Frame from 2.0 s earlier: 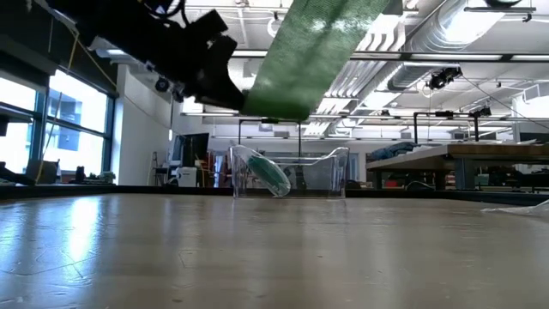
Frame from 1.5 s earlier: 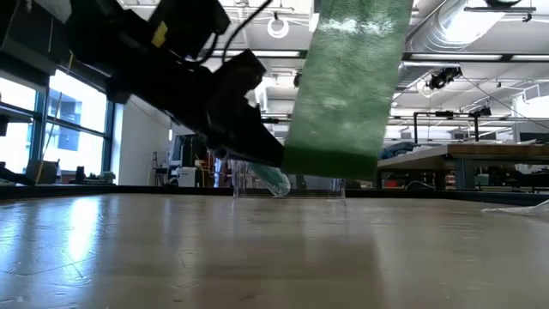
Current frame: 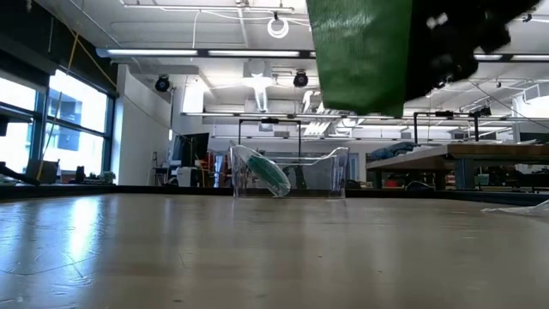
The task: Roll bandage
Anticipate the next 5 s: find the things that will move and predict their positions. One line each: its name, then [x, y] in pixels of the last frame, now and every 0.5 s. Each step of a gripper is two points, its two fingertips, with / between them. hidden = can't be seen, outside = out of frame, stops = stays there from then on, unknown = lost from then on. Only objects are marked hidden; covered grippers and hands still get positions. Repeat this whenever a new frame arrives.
green bandage: [360, 39] [293, 77] [241, 107] [251, 106] [260, 105] [282, 105] [321, 107] [338, 106] [341, 104] [345, 103] [350, 101]
robot's left gripper: outside outside outside outside outside outside [165, 0]/outside outside outside outside outside
robot's right gripper: [356, 105]/[356, 105] [378, 123]/[354, 131] outside outside outside outside outside outside outside outside outside

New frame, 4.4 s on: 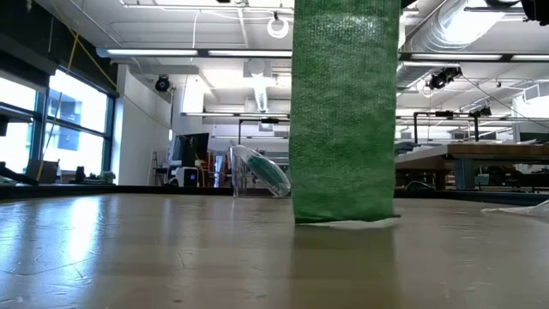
green bandage: [344, 103] [349, 102] [337, 101] [321, 100] [300, 115] [267, 152] [246, 174] [257, 163] [288, 128] [304, 97] [320, 66]
robot's left gripper: outside outside outside outside outside [246, 99]/[247, 99] [224, 139]/[226, 139] [211, 146]/[213, 146] [200, 146]/[201, 146] [233, 105]/[233, 105] [262, 78]/[263, 77]
robot's right gripper: outside outside outside outside outside [357, 56]/[338, 73] [277, 196]/[264, 184] [299, 221]/[297, 220] [372, 10]/[371, 10] outside outside

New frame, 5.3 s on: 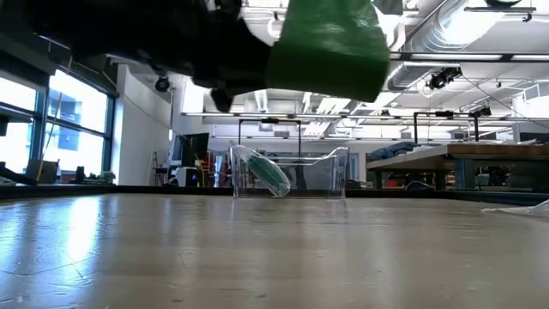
green bandage: [329, 47] [361, 38] [355, 37] [359, 26] [353, 10] [352, 12] [351, 19] [347, 31] [349, 46] [356, 21] [341, 30]
robot's left gripper: [299, 75]/[299, 74] [323, 16]/[324, 15] outside outside outside outside outside outside outside outside outside
robot's right gripper: outside [330, 67]/[330, 67] [336, 110]/[332, 113] outside outside outside outside outside outside outside outside

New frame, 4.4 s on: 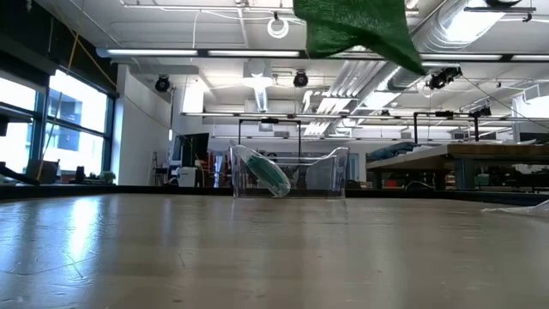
green bandage: [359, 19] [344, 28] [325, 53] [293, 135] [269, 186] [259, 190] [269, 172] [295, 105] [310, 57] [309, 37] [298, 18]
robot's left gripper: outside outside outside [265, 118]/[265, 117] [243, 170]/[243, 170] [235, 178]/[235, 178] [219, 182]/[220, 182] [238, 162]/[239, 162] [283, 72]/[283, 71] [280, 58]/[280, 57] outside
robot's right gripper: outside outside outside outside [311, 140]/[301, 143] [265, 212]/[262, 205] [304, 163]/[304, 163] outside [300, 40]/[300, 40] [319, 110]/[317, 114] [353, 31]/[347, 42]

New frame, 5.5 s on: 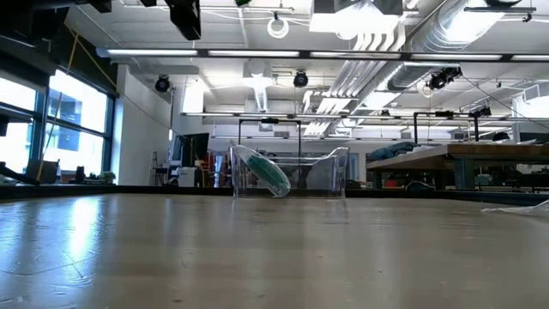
robot's left gripper: outside outside outside [217, 33]/[214, 17] outside outside outside outside outside outside outside

